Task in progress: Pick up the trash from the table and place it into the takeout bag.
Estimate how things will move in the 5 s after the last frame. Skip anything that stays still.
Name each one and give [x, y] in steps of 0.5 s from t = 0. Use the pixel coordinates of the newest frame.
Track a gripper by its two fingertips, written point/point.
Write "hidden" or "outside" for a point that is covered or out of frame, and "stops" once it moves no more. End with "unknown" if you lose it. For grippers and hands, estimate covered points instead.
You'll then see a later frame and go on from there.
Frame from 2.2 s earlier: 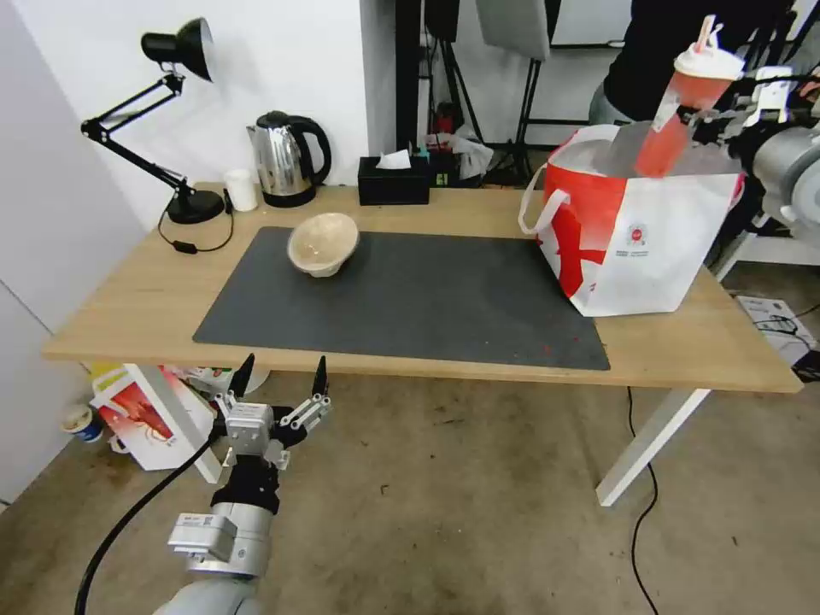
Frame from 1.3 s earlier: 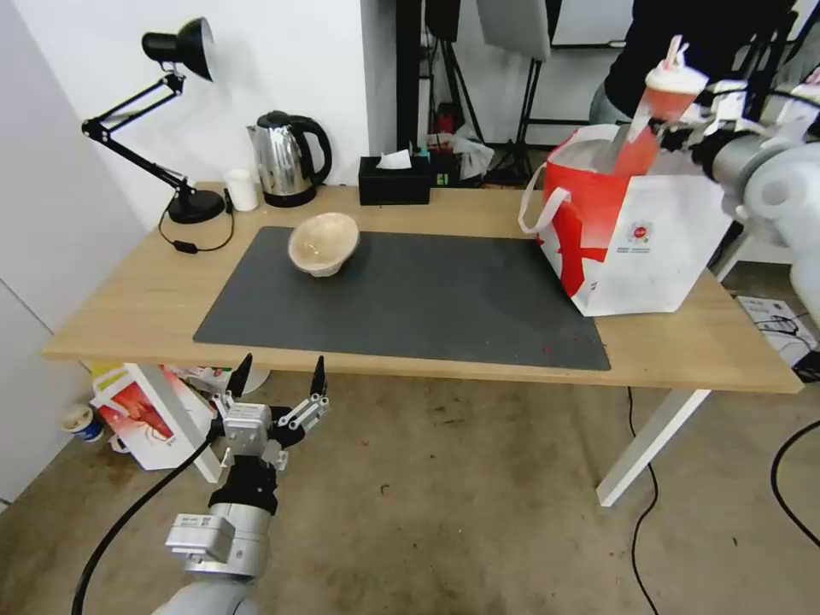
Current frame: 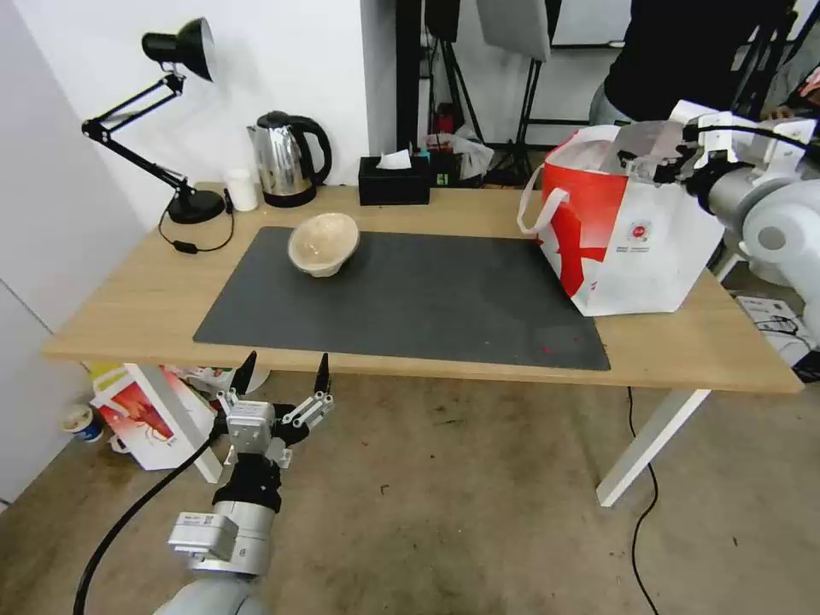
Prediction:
robot's left gripper: [257, 356]/[325, 357] [251, 354]/[320, 356] [247, 354]/[316, 355] [244, 352]/[312, 351] [245, 348]/[314, 348] [244, 347]/[313, 347] [240, 348]/[309, 348] stops
robot's right gripper: [676, 147]/[621, 153] [693, 97]/[626, 101] [761, 48]/[674, 40] [778, 171]/[673, 165] [708, 316]/[610, 304] [663, 389]/[575, 378] [623, 416]/[541, 411] [630, 381]/[545, 378] [641, 380]/[554, 375] [638, 387]/[552, 382] [633, 394]/[548, 390]

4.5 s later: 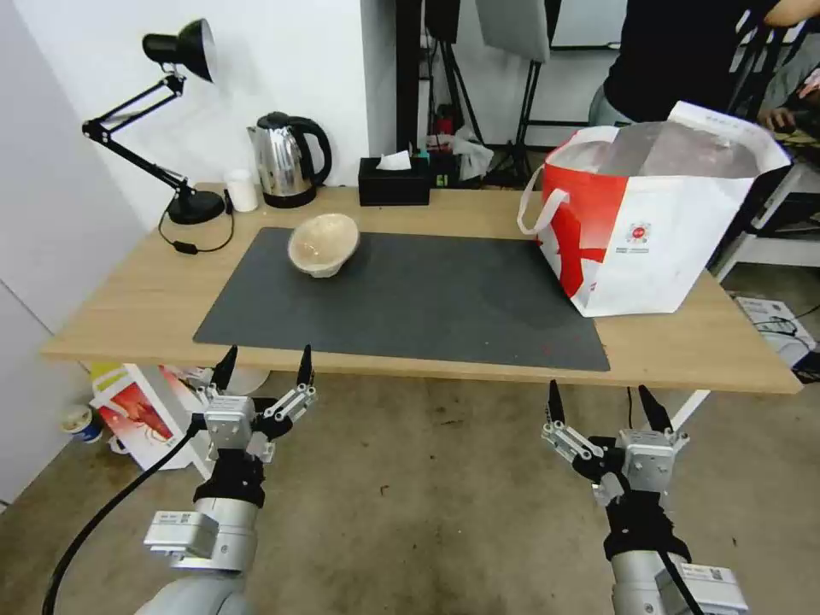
robot's left gripper: [238, 350]/[307, 349] [238, 349]/[307, 349] [233, 348]/[303, 346] [214, 328]/[276, 314] [225, 284]/[274, 260] [242, 246]/[282, 219] [251, 247]/[289, 218] [273, 260]/[311, 234] [287, 263]/[325, 239] stops

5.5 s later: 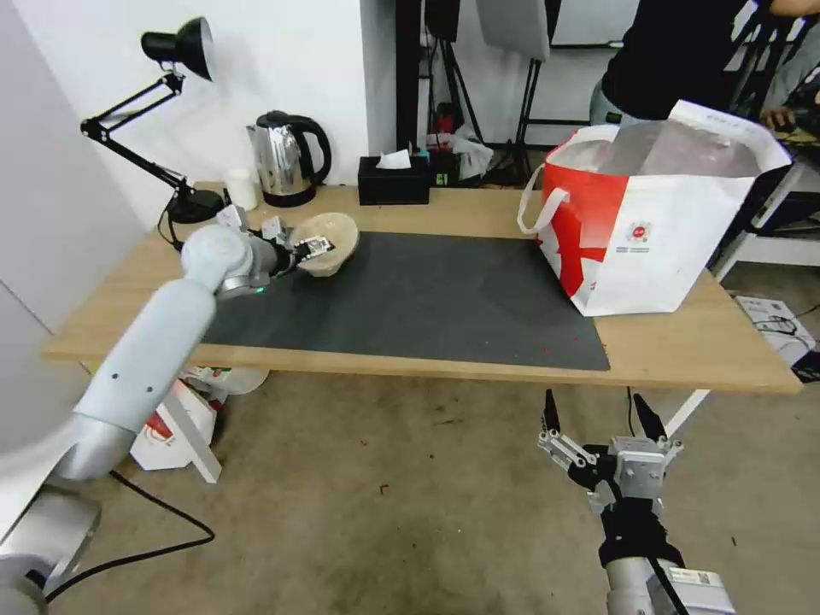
beige disposable bowl: [323, 243] [323, 243] [324, 243] [323, 243] [323, 223] [377, 99] [471, 42] [555, 77] [620, 85] [614, 128] [598, 155]
robot's left gripper: [298, 270]/[334, 249] [303, 275]/[338, 254] [310, 270]/[332, 257] [306, 266]/[311, 263] [301, 248]/[303, 247] [344, 119]/[346, 118] [436, 58]/[438, 57] [517, 97]/[519, 96] [575, 103]/[577, 103] [567, 144]/[569, 144] [549, 168]/[551, 168]

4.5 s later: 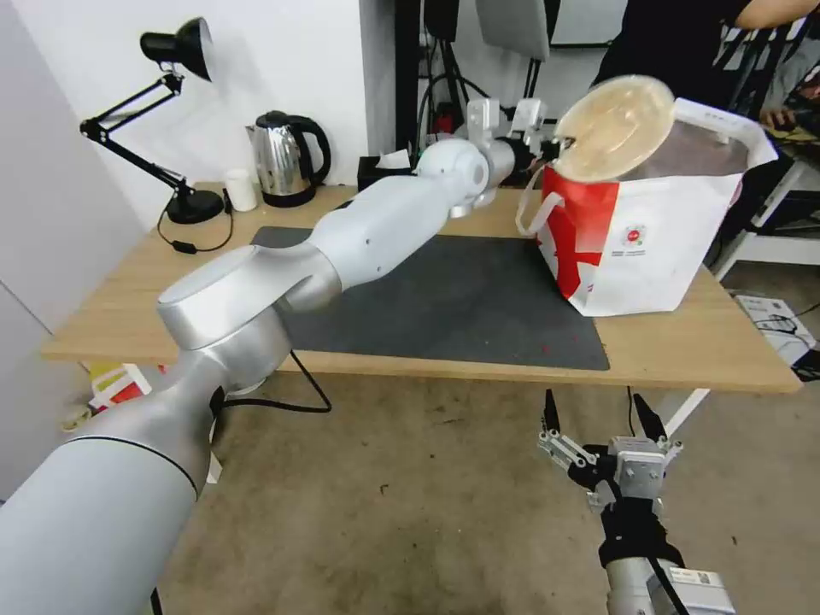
beige disposable bowl: [614, 128] [598, 155] [588, 184] hidden hidden hidden hidden hidden hidden hidden hidden
robot's left gripper: [567, 144]/[569, 144] [549, 168]/[551, 168] [551, 173]/[563, 174] [546, 170]/[586, 173] [544, 132]/[599, 132] [453, 44]/[510, 43] [268, 124]/[328, 140] [194, 269]/[268, 279] [219, 338]/[290, 345] [228, 363]/[294, 367] [232, 380]/[296, 383]

